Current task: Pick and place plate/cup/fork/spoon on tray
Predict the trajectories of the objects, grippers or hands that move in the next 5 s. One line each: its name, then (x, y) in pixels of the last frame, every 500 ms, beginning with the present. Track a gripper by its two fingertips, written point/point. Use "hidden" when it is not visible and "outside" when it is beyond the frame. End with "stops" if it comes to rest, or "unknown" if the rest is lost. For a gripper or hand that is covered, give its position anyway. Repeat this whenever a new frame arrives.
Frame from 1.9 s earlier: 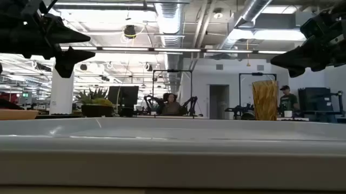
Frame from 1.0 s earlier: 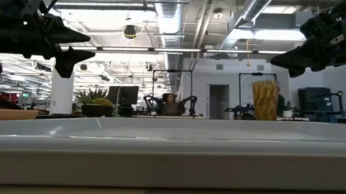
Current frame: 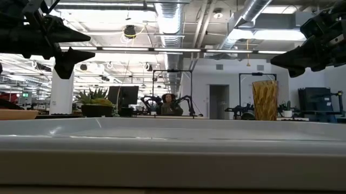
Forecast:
amber faceted cup: (265, 102) (265, 102) (265, 102) (265, 102) (265, 102) (265, 102) (265, 102) (265, 102) (268, 102) (263, 101) (257, 91)
robot's left gripper: (94, 55)/(90, 41) (96, 39)/(93, 22) (90, 11)/outside outside (118, 13)/(125, 1) (122, 20)/(130, 2) (123, 19)/(131, 1) (122, 22)/(130, 4) (122, 22)/(130, 5) (121, 23)/(130, 6) (145, 29)/(151, 14)
robot's right gripper: (273, 63)/(271, 65) (273, 63)/(271, 65) (277, 1)/(274, 6) outside (268, 29)/(277, 33) (270, 60)/(282, 62) (269, 71)/(281, 73) (274, 81)/(286, 81) (276, 91)/(284, 91) (278, 90)/(279, 90) (264, 77)/(264, 77)

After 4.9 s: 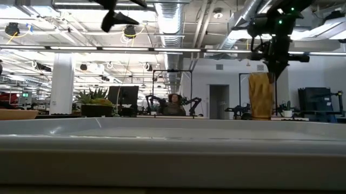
amber faceted cup: (261, 96) (239, 72) (222, 71) (208, 64) (200, 65) (191, 66) (194, 69) (200, 67) (209, 47) (208, 36) (209, 47)
robot's left gripper: (140, 24)/(147, 8) (160, 51)/(167, 32) (167, 50)/(177, 33) (179, 40)/(187, 26) (184, 44)/(193, 33) (182, 55)/(192, 45) (184, 57)/(189, 53) (186, 57)/(186, 57) (190, 46)/(190, 45) (192, 33)/(192, 33) (197, 42)/(197, 42)
robot's right gripper: (270, 82)/(270, 82) (246, 58)/(246, 58) (231, 60)/(232, 60) (216, 52)/(216, 52) (210, 55)/(210, 55) (200, 51)/(200, 51) (199, 50)/(199, 50) (197, 48)/(198, 48) (203, 35)/(207, 36) (234, 5)/(239, 8) (256, 10)/(260, 13)

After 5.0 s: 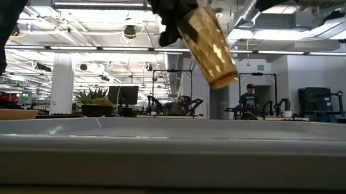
amber faceted cup: (209, 47) (219, 66) (230, 85) (230, 86) (232, 88) (236, 89) (236, 89) (236, 89) (236, 89) (237, 89) (245, 89)
orange plate: (5, 116) (5, 116) (5, 116) (5, 116) (5, 116) (5, 116) (5, 116) (5, 116) (5, 116) (8, 116) (16, 115)
robot's left gripper: (197, 42)/(197, 42) (213, 70)/(213, 70) (215, 70)/(215, 70) (215, 70)/(216, 70) (220, 68)/(222, 65) (217, 64)/(227, 52) (157, 21)/(159, 7) (79, 53)/(77, 41) (14, 112)/outside (0, 126)/outside outside
robot's right gripper: (256, 10)/(260, 13) (263, 20)/(267, 22) (265, 21)/(268, 23) (265, 21)/(268, 23) (264, 21)/(268, 23) (264, 21)/(268, 23) (265, 21)/(268, 24) (264, 26)/(268, 28) (262, 24)/(265, 27) stops

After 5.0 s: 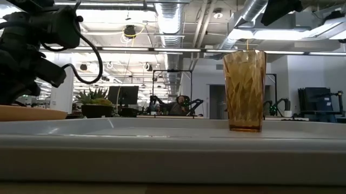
orange plate: (16, 115) (26, 104) (76, 59) (133, 56) (213, 49) (270, 41) (299, 54) (307, 80) (303, 96) (298, 111) (300, 117)
robot's left gripper: outside outside (33, 70)/(33, 70) (85, 69)/(85, 69) (137, 59)/(137, 59) (165, 63)/(165, 63) (200, 76)/(200, 76) (209, 96)/(209, 96) (200, 100)/(201, 100) (205, 111)/(205, 111) (209, 116)/(209, 116)

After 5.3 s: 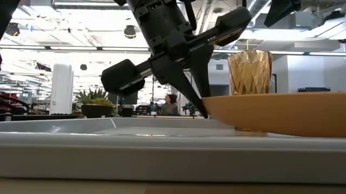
orange plate: (302, 114) (300, 122) (302, 120) (300, 125) stops
robot's left gripper: (210, 116)/(210, 116) (211, 122)/(211, 122) (213, 121)/(222, 116) (220, 118)/(245, 101) (218, 116)/(248, 96) (177, 58)/(201, 43) (133, 22)/(148, 11) (102, 11)/(114, 2) (87, 23)/(100, 15) (90, 27)/(103, 19) (91, 28)/(104, 20)
robot's right gripper: (265, 26)/(267, 28) (265, 26)/(267, 28) (265, 26)/(267, 28) (265, 26)/(267, 28) (265, 26)/(267, 28) (265, 26)/(267, 28) (236, 57)/(241, 57) (221, 97)/(232, 98) (217, 120)/(228, 121) (222, 126)/(233, 127) (228, 128)/(229, 128)

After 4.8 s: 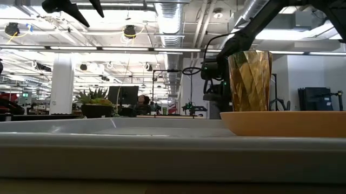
utensil with peach handle: hidden hidden (220, 72) (211, 61) (209, 58) (208, 58) (208, 57) (206, 56) (205, 54) (202, 51) (195, 45)
robot's left gripper: (90, 27)/(103, 19) (94, 26)/(107, 18) (121, 38)/(132, 27) (167, 50)/(174, 35) (179, 48)/(186, 34) (186, 49)/(193, 38) (187, 48)/(191, 42) (185, 50)/(191, 40) (187, 46)/(189, 43) (186, 48)/(186, 48) (188, 47)/(188, 47)
robot's right gripper: (225, 128)/(232, 128) (226, 124)/(227, 124) (215, 79)/(216, 79) (204, 58)/(205, 59) (202, 55)/(203, 56) (203, 56)/(204, 57) (202, 55)/(203, 56) (200, 53)/(201, 54) (199, 51)/(200, 52) (198, 50)/(199, 51) (201, 40)/(206, 48)

